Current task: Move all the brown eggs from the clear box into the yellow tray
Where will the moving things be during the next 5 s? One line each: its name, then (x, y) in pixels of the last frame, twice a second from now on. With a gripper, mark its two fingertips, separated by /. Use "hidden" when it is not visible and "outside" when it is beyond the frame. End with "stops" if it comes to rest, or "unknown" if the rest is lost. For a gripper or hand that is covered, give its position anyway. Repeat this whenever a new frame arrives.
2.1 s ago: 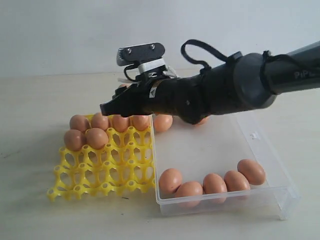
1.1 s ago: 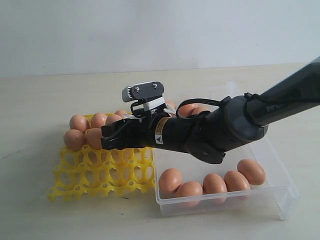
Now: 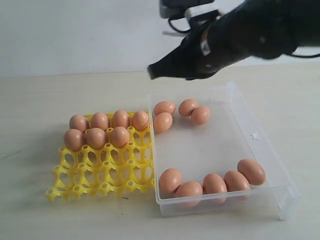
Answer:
brown egg: (201, 116) (201, 116) (201, 116) (199, 116) (198, 116) (190, 120) (181, 124) (165, 125) (149, 126) (137, 128) (140, 131)
robot's right gripper: (183, 70)/(184, 70) (215, 94)/(228, 95) (194, 105)/(216, 116) (192, 106)/(212, 116) (194, 108)/(211, 117) (196, 104)/(216, 107) (170, 115)/(189, 113) (164, 106)/(183, 100) (132, 97)/(151, 90) (129, 123)/(147, 115) (127, 124)/(144, 115)

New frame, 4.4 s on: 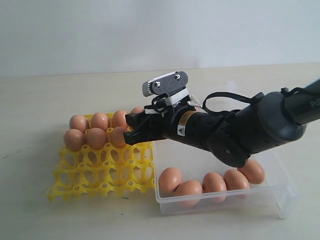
brown egg: (137, 127) (139, 131) (142, 134) (142, 135) (142, 135) (142, 135) (142, 135) (142, 135) (142, 135) (142, 135) hidden
brown egg: (251, 171) (251, 171) (251, 171) (251, 171) (251, 171) (251, 171) (250, 172) (249, 173) hidden (79, 116) (64, 137)
brown egg: (214, 187) (214, 187) (214, 187) (214, 187) (214, 187) (214, 187) (211, 188) (207, 188) stops
robot's right gripper: (128, 119)/(146, 111) (126, 124)/(144, 115) (125, 116)/(146, 103) (232, 115)/(233, 115) (242, 156)/(265, 141) (235, 163)/(255, 146) (233, 171)/(254, 157) (232, 175)/(251, 162) (151, 100)/(171, 90) (65, 117)/(87, 109) (51, 137)/(71, 131)

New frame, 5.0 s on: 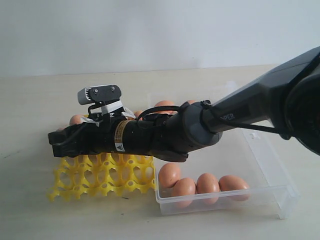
brown egg: (64, 137) (67, 147) (70, 156) stops
brown egg: (207, 188) (207, 188) (207, 188) (207, 188) (207, 188) (207, 188) (203, 186) (178, 151) (145, 99) hidden hidden
brown egg: (234, 188) (234, 188) (234, 188) (234, 188) (234, 188) (235, 188) (236, 185) (223, 184) (205, 187) stops
robot's right gripper: (51, 137)/(71, 131) (47, 139)/(73, 130) (152, 39)/(152, 39) (211, 149)/(217, 145) (228, 181)/(249, 158) (228, 189)/(245, 165) (222, 196)/(235, 177) (181, 144)/(196, 130) (104, 104)/(124, 94) (70, 136)/(91, 126) (72, 145)/(91, 134)

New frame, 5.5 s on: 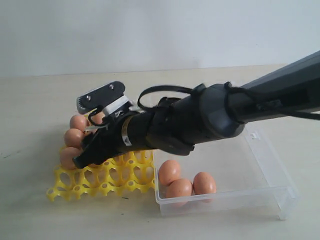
brown egg: (205, 187) (205, 187) (205, 187) (207, 188) (170, 122) hidden (119, 146) (119, 150) (120, 154) stops
robot's right gripper: (85, 146)/(109, 131) (216, 146)/(226, 143) (186, 176)/(214, 170) (191, 186)/(215, 181) (157, 122)/(179, 117) (109, 107)/(130, 102) (104, 135)/(123, 131) (101, 139)/(126, 132) (142, 98)/(147, 97) (168, 152)/(198, 160) (163, 158)/(192, 166)

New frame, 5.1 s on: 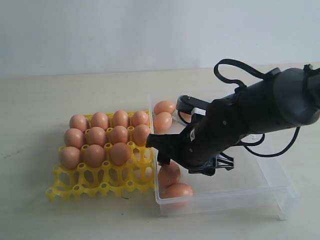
brown egg: (169, 174) (175, 171) (142, 115) hidden hidden hidden hidden (141, 152) stops
brown egg: (177, 196) (176, 196) (173, 181) (169, 178) stops
robot's right gripper: (161, 161)/(190, 169) (163, 163)/(184, 167) (124, 105)/(145, 104) (116, 123)/(135, 118) (122, 130)/(140, 122) (121, 129)/(139, 122) (121, 129)/(139, 122) (119, 129)/(141, 121) (172, 119)/(197, 114) (161, 164)/(192, 163) (158, 173)/(188, 171)

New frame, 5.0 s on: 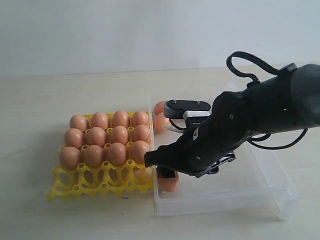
brown egg: (168, 178) (174, 171) (136, 147) (78, 123) (59, 138) (54, 158) (59, 167) (63, 175) stops
robot's right gripper: (158, 173)/(188, 171) (161, 173)/(182, 171) (134, 102)/(156, 98) (65, 134)/(86, 128) (44, 143)/(64, 139) (37, 160)/(57, 156) (36, 164)/(57, 159) (37, 161)/(58, 157) (121, 88)/(130, 85) (176, 113)/(197, 119) (160, 102)/(180, 113)

